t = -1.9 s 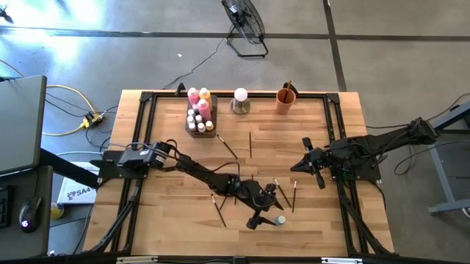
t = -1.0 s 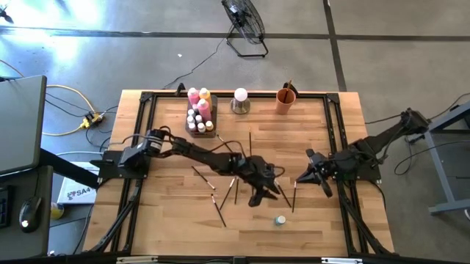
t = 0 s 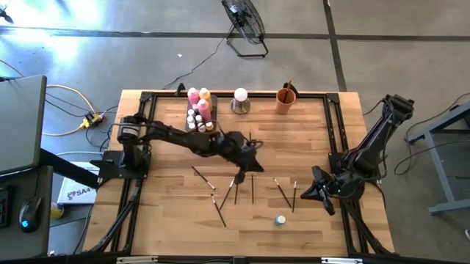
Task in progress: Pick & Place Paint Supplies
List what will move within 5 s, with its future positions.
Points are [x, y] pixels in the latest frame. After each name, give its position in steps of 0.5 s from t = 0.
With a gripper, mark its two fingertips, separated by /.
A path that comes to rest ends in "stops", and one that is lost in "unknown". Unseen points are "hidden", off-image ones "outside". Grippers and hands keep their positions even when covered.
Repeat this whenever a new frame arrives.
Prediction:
small teal paint bottle with white cap: [280, 221] [280, 221] [280, 221] [280, 221] [280, 221] [280, 220] [274, 209] [269, 199] [264, 188] stops
robot's left gripper: [264, 172]/[264, 172] [255, 165]/[255, 165] [250, 164]/[250, 164] [246, 167]/[246, 167] [245, 170]/[245, 170] stops
robot's right gripper: [301, 197]/[301, 197] [294, 207]/[294, 207] [287, 222]/[287, 222] [286, 229]/[286, 229] [280, 234]/[280, 234] [279, 228]/[279, 228] [275, 219]/[275, 219] [267, 207]/[267, 207] [263, 195]/[263, 195] [268, 207]/[268, 207] [289, 193]/[290, 193]

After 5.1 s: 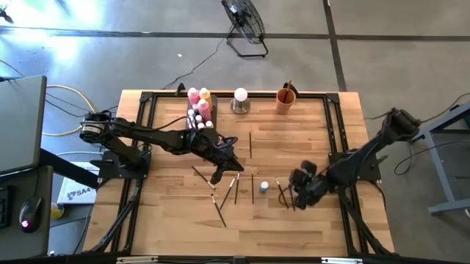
robot's left gripper: [244, 170]/[244, 170] [244, 166]/[244, 166] [245, 164]/[245, 164] [254, 168]/[254, 169] [256, 167]/[253, 177] [264, 175]/[260, 186] [267, 182]/[262, 192] [268, 181]/[264, 191] stops
robot's right gripper: [289, 186]/[289, 186] [281, 156]/[281, 156] [281, 149]/[281, 149] [291, 148]/[291, 148] [295, 142]/[295, 142] stops

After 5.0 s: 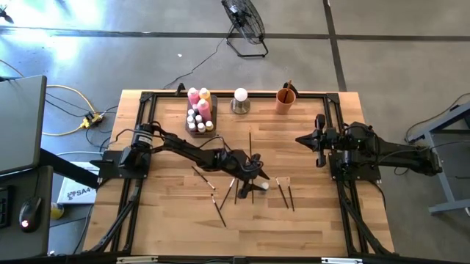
small teal paint bottle with white cap: [264, 188] [264, 188] [264, 188] [264, 188] [264, 188] [264, 188] [264, 188] [264, 188] [266, 187] [264, 182] [246, 160]
robot's left gripper: [270, 180]/[266, 191] [270, 181]/[267, 192] [269, 183]/[266, 193] [270, 183]/[266, 193] [269, 184]/[265, 194] [269, 184]/[265, 194] [269, 186]/[266, 193] [269, 186]/[266, 192] [270, 184]/[268, 191] [268, 181]/[266, 186] [259, 153]/[258, 158]

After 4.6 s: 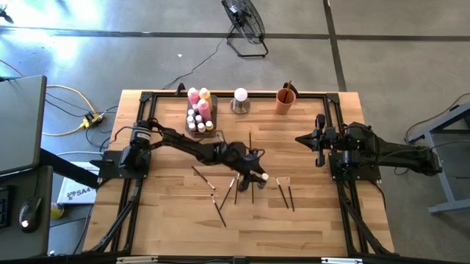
small teal paint bottle with white cap: [263, 180] [242, 154] [221, 129] [206, 112] [208, 115] [208, 117] stops
robot's left gripper: [268, 177]/[266, 183] [254, 143]/[253, 148] [225, 113]/[228, 119] [207, 106]/[212, 109] [207, 109]/[212, 112] [208, 110]/[213, 112] [210, 112]/[214, 115] [209, 112]/[213, 115] [206, 110]/[214, 115] [206, 103]/[214, 108] [216, 110]/[222, 117]

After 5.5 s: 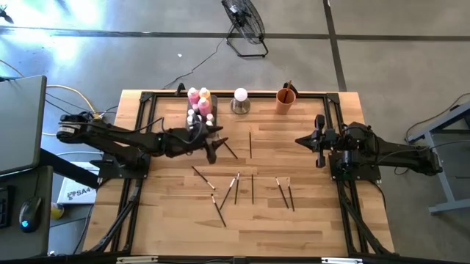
robot's left gripper: [224, 127]/[228, 137] [226, 142]/[228, 153] [225, 168]/[223, 178] [228, 172]/[226, 182] [223, 185]/[219, 195] [215, 182]/[212, 192] [206, 174]/[203, 185] [216, 184]/[213, 194] [217, 186]/[215, 194] [216, 189]/[215, 192] [216, 190]/[215, 191]

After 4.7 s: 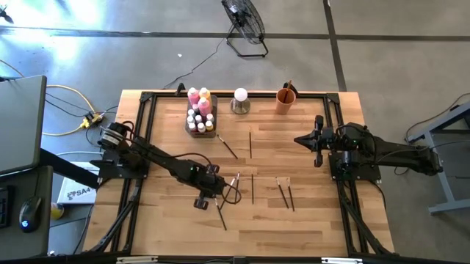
thin dark paintbrush: hidden hidden hidden hidden [260, 126] [266, 121] [267, 120] [267, 120] [267, 121] [266, 122] [269, 118]
robot's left gripper: [216, 189]/[215, 191] [215, 191]/[215, 191] [219, 186]/[219, 186] [241, 168]/[241, 168] [268, 135]/[268, 135] [271, 115]/[271, 115] [271, 115]/[271, 115] [271, 115]/[271, 115] [271, 116]/[271, 116] [271, 116]/[271, 116] [265, 104]/[264, 109]
robot's right gripper: [294, 140]/[294, 140] [294, 140]/[294, 140] [294, 140]/[294, 140] [294, 143]/[294, 143] [294, 144]/[294, 144] [291, 134]/[291, 134] [277, 131]/[278, 123] [263, 125]/[265, 116] [263, 123]/[264, 118] stops

